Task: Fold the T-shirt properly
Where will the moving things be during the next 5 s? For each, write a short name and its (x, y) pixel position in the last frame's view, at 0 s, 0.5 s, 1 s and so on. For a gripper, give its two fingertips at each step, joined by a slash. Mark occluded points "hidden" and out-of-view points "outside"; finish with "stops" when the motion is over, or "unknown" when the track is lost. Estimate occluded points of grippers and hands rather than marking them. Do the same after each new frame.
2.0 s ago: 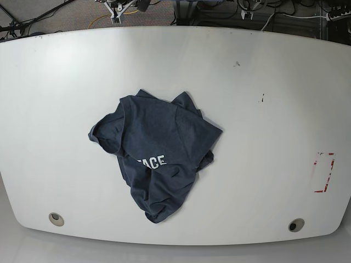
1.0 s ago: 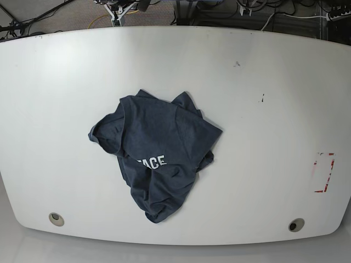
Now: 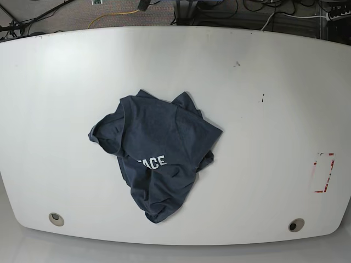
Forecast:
robot's left gripper: outside (279, 10)/(263, 6) (284, 34)/(265, 30) (285, 42)/(261, 39) (286, 50)/(262, 47) (284, 51)/(260, 46) (284, 50)/(260, 46) (282, 42)/(258, 39) (282, 51)/(258, 47) (246, 89)/(222, 82) (219, 118)/(196, 109)
robot's right gripper: outside outside (111, 28)/(102, 30) (118, 69)/(103, 73) (155, 79)/(137, 93) (162, 96)/(147, 112) (174, 101)/(160, 116) (168, 108)/(163, 113) (162, 124)/(162, 125) (133, 162)/(132, 162) (123, 174)/(122, 175)

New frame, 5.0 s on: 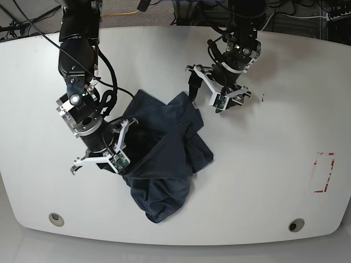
navy blue T-shirt: (156, 154) (146, 155) (139, 157) (136, 159) (140, 159) (159, 164) (195, 193) (205, 214) (204, 230) (174, 204) (167, 160)
robot's left gripper: (219, 118)/(196, 109) (228, 146)/(205, 139) (198, 132)/(178, 121) (190, 125)/(170, 113) (195, 125)/(194, 125) (238, 184)/(236, 183) (287, 258)/(285, 257) outside outside (281, 223)/(279, 222) (237, 133)/(236, 132)
robot's right gripper: (123, 174)/(122, 175) (91, 204)/(91, 204) (76, 223)/(75, 224) (75, 224)/(75, 224) (77, 217)/(76, 218) (72, 233)/(72, 233) outside outside outside (52, 243)/(52, 243) (54, 178)/(53, 178)

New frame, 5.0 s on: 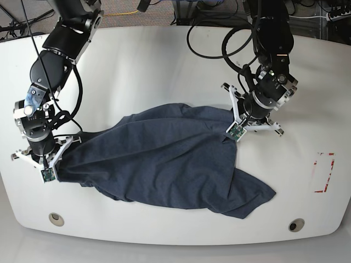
navy blue T-shirt: (167, 160) (165, 140) (163, 131) (163, 144) (163, 146) (163, 146) (163, 146) (163, 146) (162, 146) (156, 140) (152, 136)
robot's left gripper: (237, 133)/(236, 132) (232, 81)/(231, 79) (232, 77)/(231, 76) (229, 115)/(228, 114) (237, 137)/(226, 128) (234, 140)/(219, 128) (253, 156)/(237, 146) (288, 165)/(270, 158) (292, 174)/(276, 170) (300, 178)/(281, 180) (294, 167)/(274, 171)
robot's right gripper: (54, 178)/(53, 178) (49, 139)/(48, 139) (46, 130)/(46, 130) (50, 153)/(49, 152) (60, 146)/(39, 143) (85, 117)/(67, 115) (111, 111)/(95, 105) (132, 112)/(116, 107) (127, 107)/(127, 107) (111, 93)/(110, 93) (105, 85)/(104, 85)

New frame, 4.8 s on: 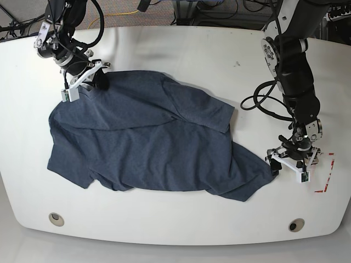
navy blue T-shirt: (153, 137) (150, 134) (144, 129) (139, 127) (142, 123) (156, 162) (170, 202) (179, 228) (169, 201) (160, 174) (159, 148)
robot's left gripper: (301, 175)/(280, 179) (290, 166)/(270, 170) (276, 169)/(256, 173) (257, 169)/(257, 169) (278, 161)/(278, 161) (288, 191)/(288, 191) (327, 250)/(326, 250) outside outside (303, 215)/(302, 215) (277, 133)/(277, 133)
robot's right gripper: (105, 89)/(104, 89) (98, 81)/(97, 81) (78, 74)/(77, 74) (70, 76)/(69, 76) (54, 87)/(53, 87) (49, 144)/(48, 145) (38, 209)/(37, 209) outside (17, 253)/(16, 254) (30, 185)/(29, 185) (43, 131)/(43, 131)

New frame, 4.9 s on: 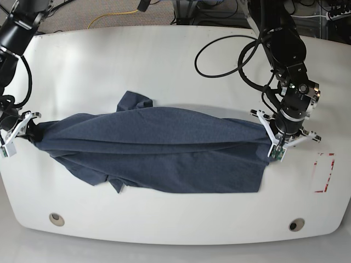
navy blue T-shirt: (157, 148) (164, 148) (171, 147) (176, 147) (178, 148) (179, 148) (179, 148) (177, 143) (173, 130) (172, 127) (172, 127)
robot's left gripper: (278, 149)/(277, 149) (289, 102)/(289, 102) (299, 150)/(299, 150) (302, 165)/(301, 165) (298, 158)/(298, 158) (297, 151)/(297, 151) stops
robot's right gripper: (40, 142)/(39, 142) (50, 97)/(49, 97) (56, 132)/(55, 132) (79, 155)/(63, 155) (94, 116)/(75, 116) (117, 110)/(98, 109) (117, 116)/(113, 115) (115, 103)/(114, 103) (84, 67)/(84, 67) (89, 97)/(86, 98) (108, 70)/(90, 73)

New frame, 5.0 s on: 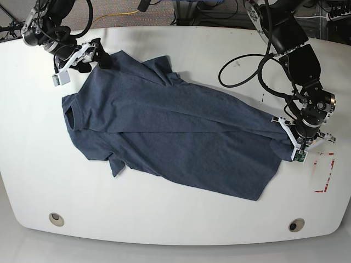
navy blue T-shirt: (172, 127) (172, 127) (172, 126) (173, 122) (174, 111) (173, 106) (171, 144) (169, 186) (168, 221) (174, 213) (172, 184)
robot's left gripper: (297, 154)/(296, 154) (296, 149)/(295, 148) (294, 144)/(294, 143) (291, 141)/(291, 140) (296, 111)/(295, 111) (286, 123)/(285, 123) (267, 181)/(266, 181) (285, 235)/(285, 235) outside outside (275, 204)/(274, 204)
robot's right gripper: (107, 72)/(90, 75) (108, 64)/(90, 64) (113, 83)/(98, 80) (106, 81)/(105, 81) (95, 61)/(94, 61) (91, 69)/(91, 69) (77, 129)/(76, 129) (64, 194)/(64, 194) (38, 261)/(38, 261) (33, 253)/(32, 253) (42, 179)/(41, 180)

